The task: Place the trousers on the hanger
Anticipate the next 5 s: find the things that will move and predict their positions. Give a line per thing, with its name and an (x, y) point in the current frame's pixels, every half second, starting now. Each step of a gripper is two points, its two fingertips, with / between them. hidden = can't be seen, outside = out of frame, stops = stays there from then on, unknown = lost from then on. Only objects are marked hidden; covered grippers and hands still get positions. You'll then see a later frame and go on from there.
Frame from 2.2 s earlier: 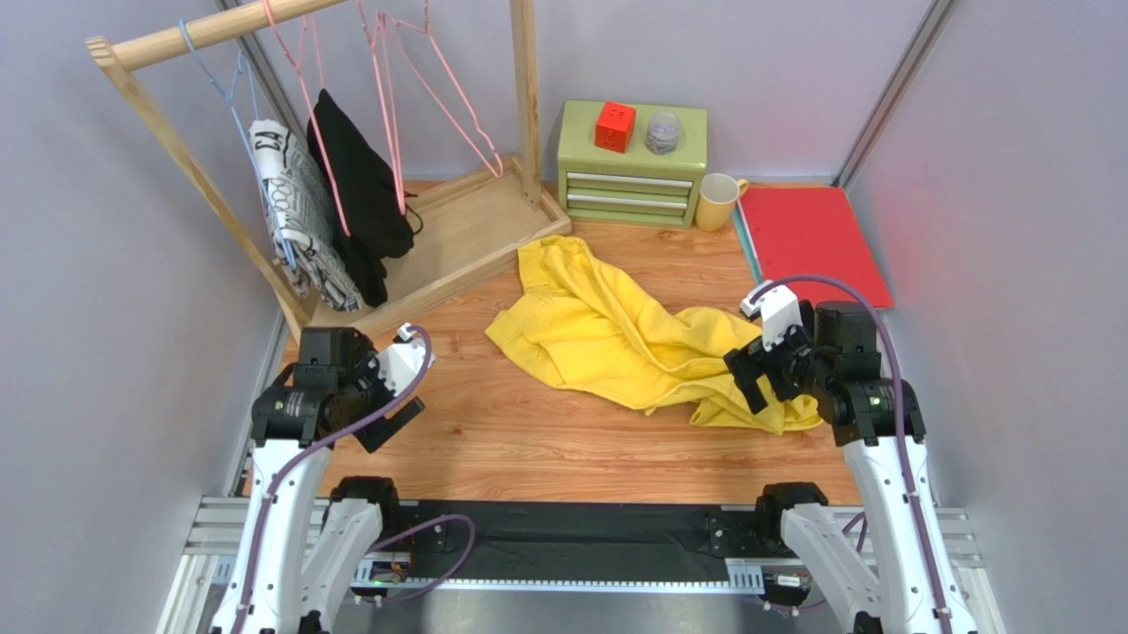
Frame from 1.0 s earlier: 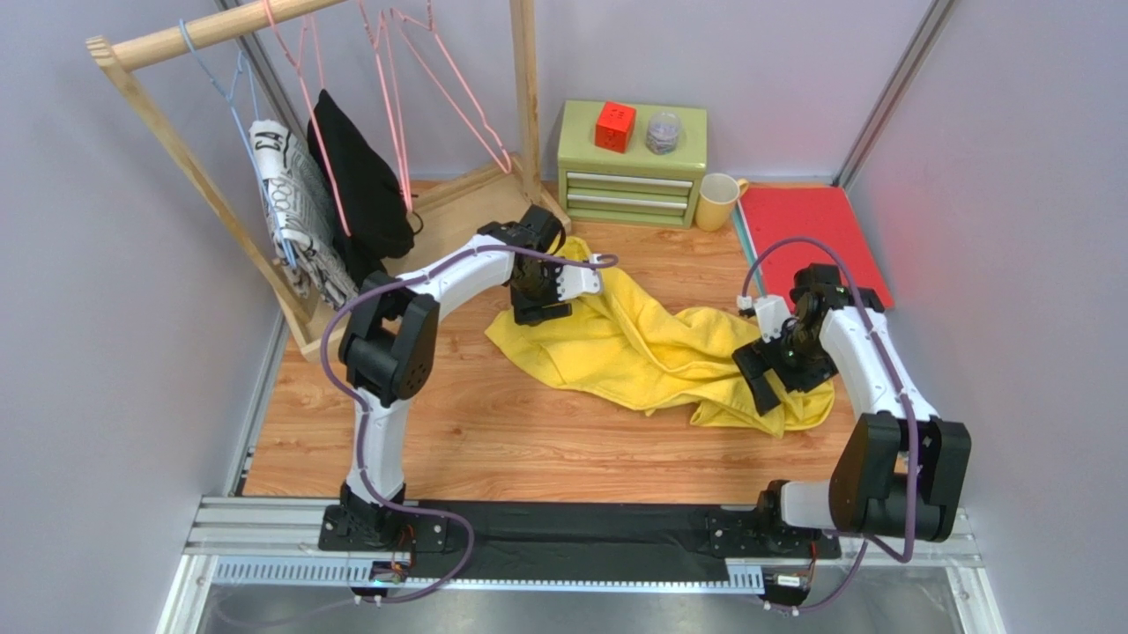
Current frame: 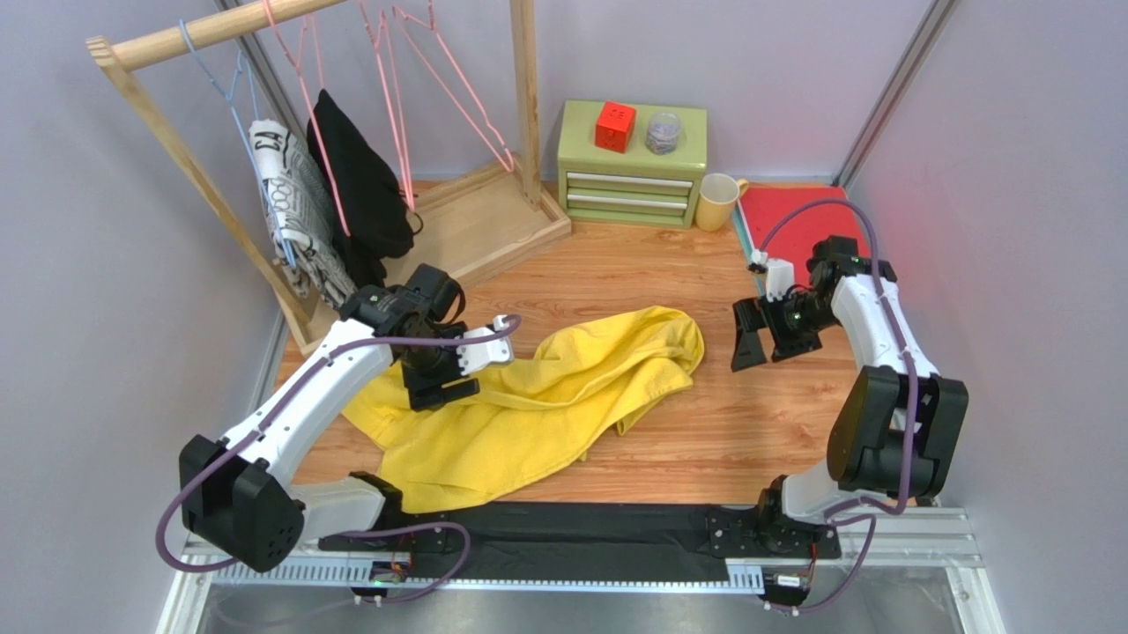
yellow trousers: (520, 407) (522, 405) (573, 393) (632, 383) (617, 389) (582, 389) (564, 390) (557, 391) (557, 391) (562, 387) (586, 381)
robot's left gripper: (432, 375)/(438, 409) (411, 367)/(428, 401) (416, 364)/(430, 395) (474, 306)/(483, 343) (428, 375)/(428, 375) (387, 351)/(387, 351) (370, 354)/(370, 354) (374, 355)/(374, 355) (376, 354)/(376, 354) (378, 355)/(378, 355) (386, 351)/(386, 351)
robot's right gripper: (734, 368)/(771, 359) (683, 356)/(696, 358) (770, 309)/(770, 309) (803, 331)/(803, 331) (839, 341)/(839, 341) (819, 325)/(819, 325) (735, 322)/(750, 304) (785, 353)/(802, 364) (752, 389)/(760, 394) (747, 388)/(747, 388) (873, 331)/(873, 331)

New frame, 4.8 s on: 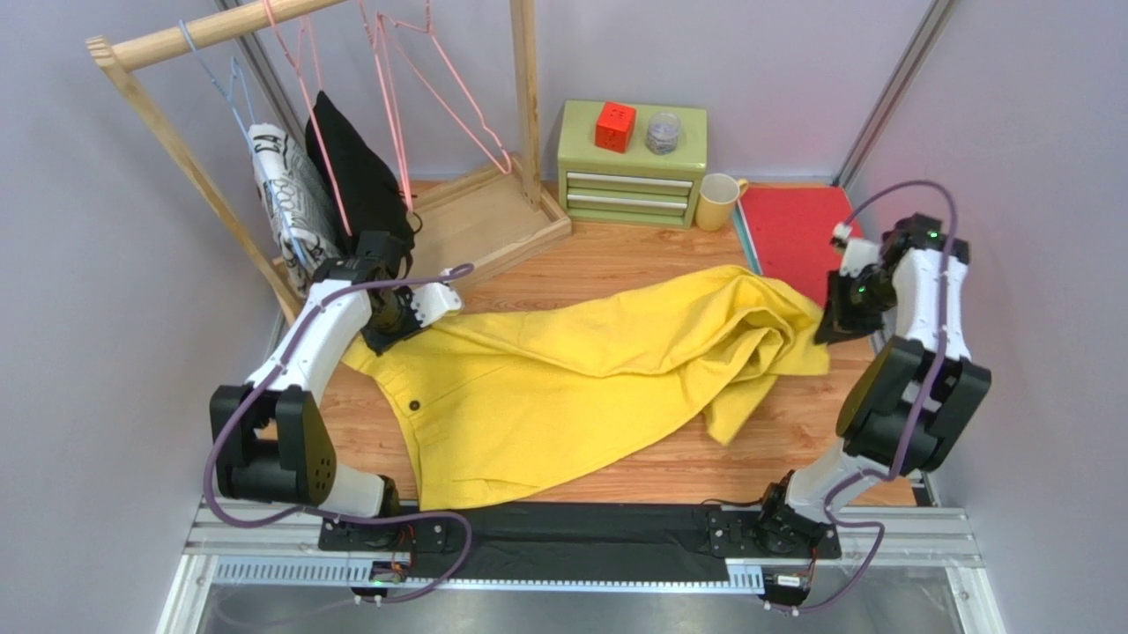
yellow trousers: (571, 380) (611, 382) (620, 357) (620, 352) (620, 352) (620, 352) (620, 352) (617, 359) (627, 353) (626, 342) (626, 342)
robot's left gripper: (386, 349)/(386, 349) (380, 339)/(380, 339) (387, 295)/(387, 295) (387, 312)/(387, 312) (389, 319)/(389, 319) (390, 320)/(390, 320) (391, 323)/(391, 323) (394, 307)/(394, 307) (381, 304)/(381, 304) (387, 252)/(410, 282) (403, 375)/(417, 404)
robot's right gripper: (818, 344)/(818, 344) (897, 321)/(897, 321) (837, 251)/(867, 232) (811, 297)/(828, 285) (799, 299)/(812, 286) (799, 297)/(813, 280) (805, 286)/(805, 286) (878, 242)/(878, 241) (906, 248)/(906, 248) (823, 254)/(859, 226) (813, 371)/(841, 351)

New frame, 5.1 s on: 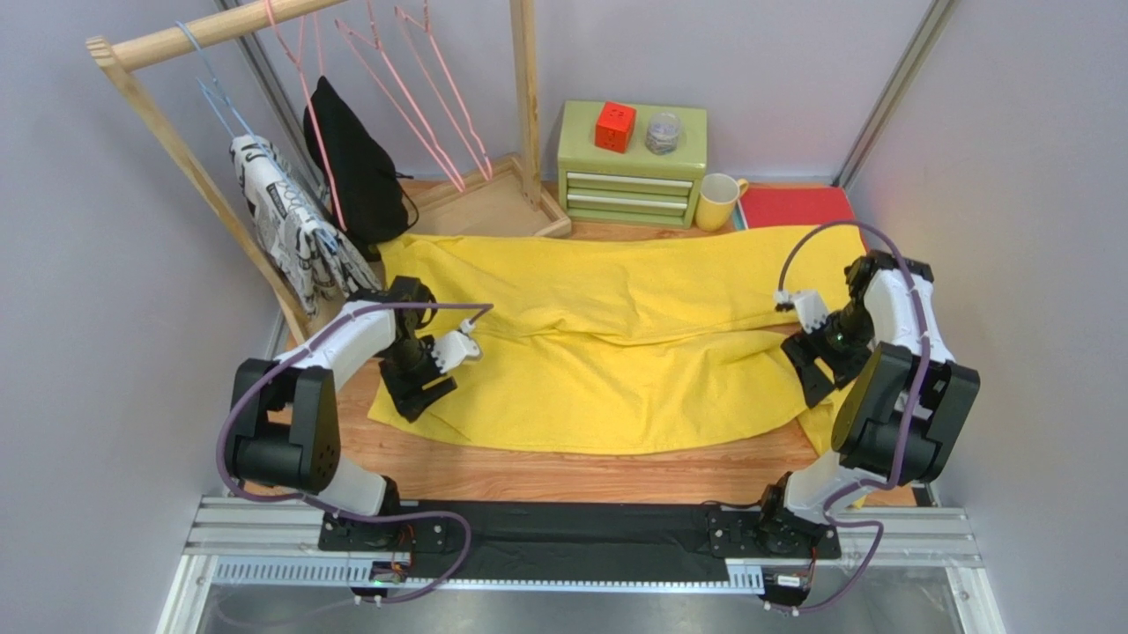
yellow trousers: (626, 342) (626, 336) (624, 334) (622, 346) (622, 349) (619, 358) (608, 370) (608, 376) (611, 386) stops
black-and-white printed garment: (296, 222) (296, 216) (290, 214) (286, 212) (288, 215) (288, 217) (278, 210) stops
robot's left gripper: (402, 393)/(413, 420) (382, 400)/(392, 423) (352, 403)/(360, 422) (358, 366)/(369, 387) (384, 401)/(394, 419) (345, 421)/(350, 442) (355, 350)/(364, 375) (374, 344)/(389, 367) (401, 307)/(413, 329) (428, 275)/(430, 306) (428, 264)/(429, 299)
robot's right gripper: (810, 404)/(836, 387) (817, 449)/(828, 442) (854, 416)/(856, 413) (863, 391)/(873, 379) (853, 447)/(861, 439) (858, 401)/(873, 387) (802, 330)/(815, 321) (788, 338)/(794, 333) (801, 376)/(810, 364) (824, 303)/(839, 283) (830, 310)/(845, 289)

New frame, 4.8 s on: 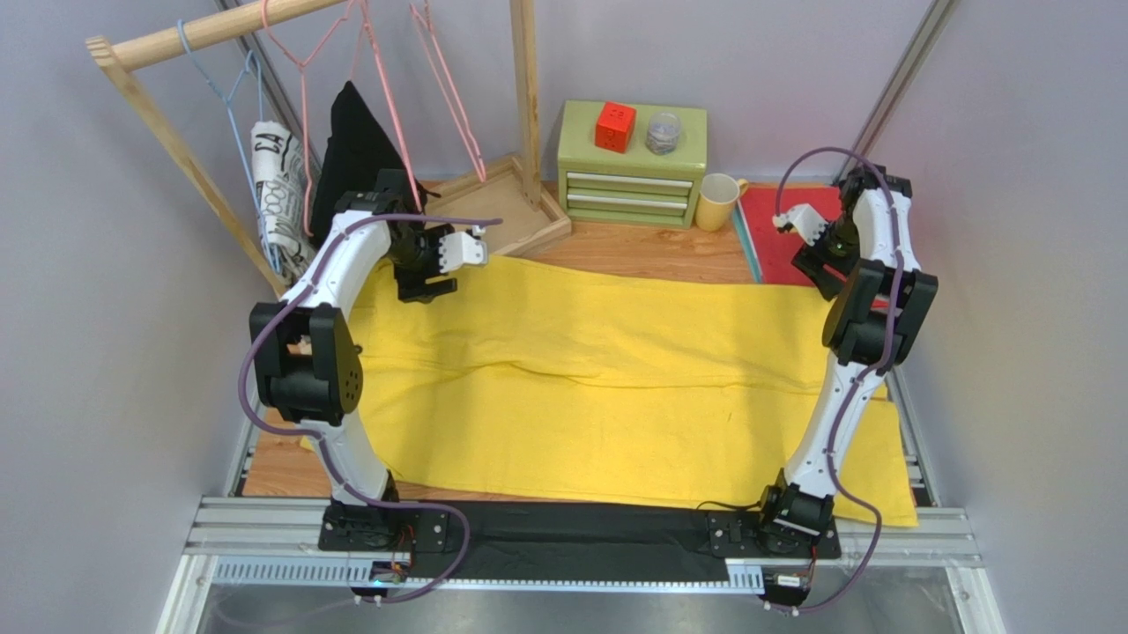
yellow trousers: (612, 387) (612, 387) (612, 387) (612, 387) (613, 388) (617, 402) (617, 430) (614, 433) (616, 435) (617, 412) (617, 414)
blue wire hanger: (242, 155) (242, 155) (242, 155) (243, 155) (233, 155) stops
robot's left gripper: (429, 269)/(430, 302) (423, 255)/(424, 287) (424, 238)/(422, 270) (418, 263)/(418, 263) (406, 279)/(406, 279) (383, 333)/(383, 333) (371, 439)/(371, 439) (370, 374)/(370, 374) (367, 450)/(367, 450) (376, 404)/(376, 404) (369, 413)/(369, 432)
robot's right gripper: (830, 300)/(847, 277) (834, 308)/(837, 303) (835, 307)/(835, 307) (836, 306)/(836, 306) (850, 296)/(851, 296) (882, 345)/(882, 345) (880, 453)/(880, 453) (912, 407)/(912, 407) (858, 491)/(859, 491) (875, 398)/(875, 397) (881, 473)/(896, 438)

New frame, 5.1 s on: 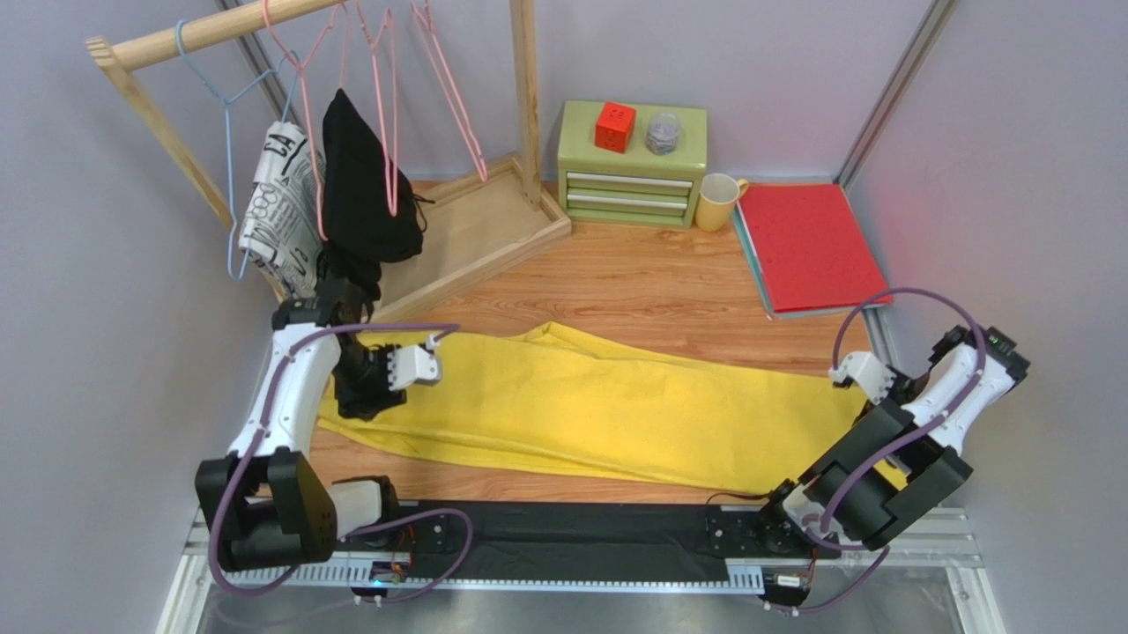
robot's left gripper: (370, 397)/(371, 420) (384, 391)/(390, 406) (373, 402)/(380, 416) (373, 402)/(381, 417) (373, 402)/(381, 417) (373, 402)/(380, 415) (383, 376)/(394, 395) (458, 391)/(457, 418) (467, 448)/(463, 458) (466, 456)/(466, 456) (473, 460)/(468, 472)
robot's right gripper: (891, 464)/(908, 428) (872, 426)/(895, 412) (864, 399)/(888, 388) (862, 394)/(888, 382) (880, 387)/(880, 387) (889, 385)/(889, 385) (882, 376)/(913, 365) (851, 420)/(870, 416) (851, 420)/(869, 417) (856, 412)/(874, 409) (862, 425)/(902, 428)

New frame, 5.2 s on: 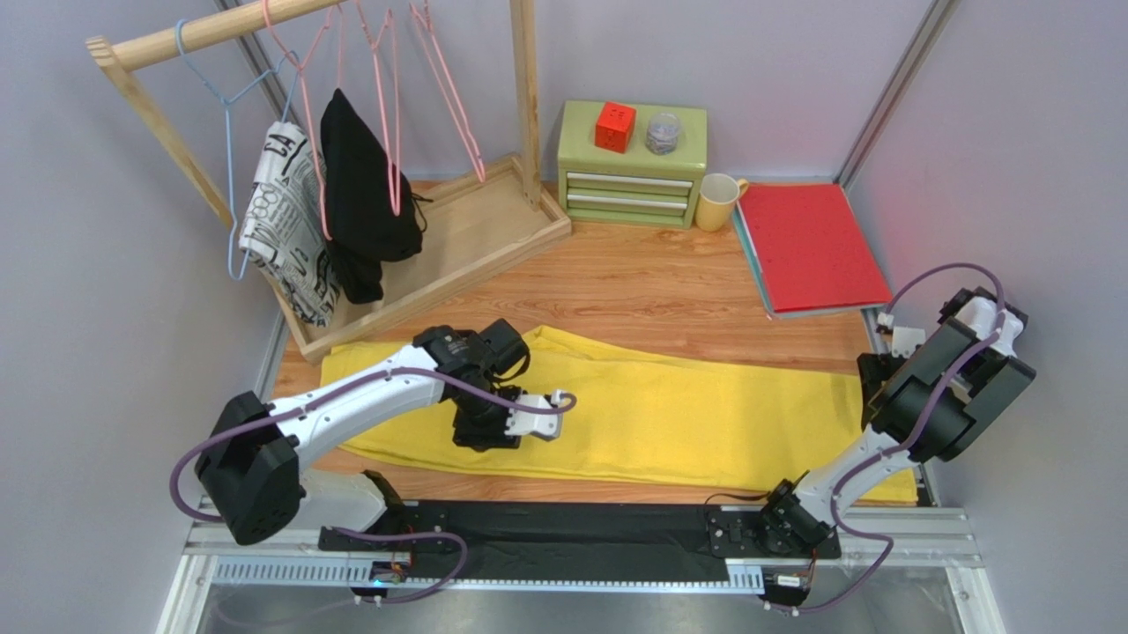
yellow trousers: (617, 414) (618, 414) (626, 407) (677, 362) (681, 345) (636, 355) (610, 361) (594, 364) stops
robot's left gripper: (486, 431)/(481, 452) (492, 414)/(490, 435) (492, 396)/(494, 413) (557, 380)/(558, 392) (494, 352)/(500, 368) (456, 401)/(460, 408) (462, 399)/(462, 399) (463, 398)/(464, 398) (460, 395)/(464, 397) (425, 356)/(439, 365) (483, 384)/(491, 403)
robot's right gripper: (866, 429)/(913, 432) (877, 441)/(899, 443) (889, 415)/(890, 415) (956, 319)/(957, 319) (857, 277)/(858, 277) (662, 315)/(662, 315) (552, 326)/(553, 326) (509, 353)/(509, 353) (488, 362)/(489, 362) (490, 342)/(515, 351) (641, 355)/(662, 349)

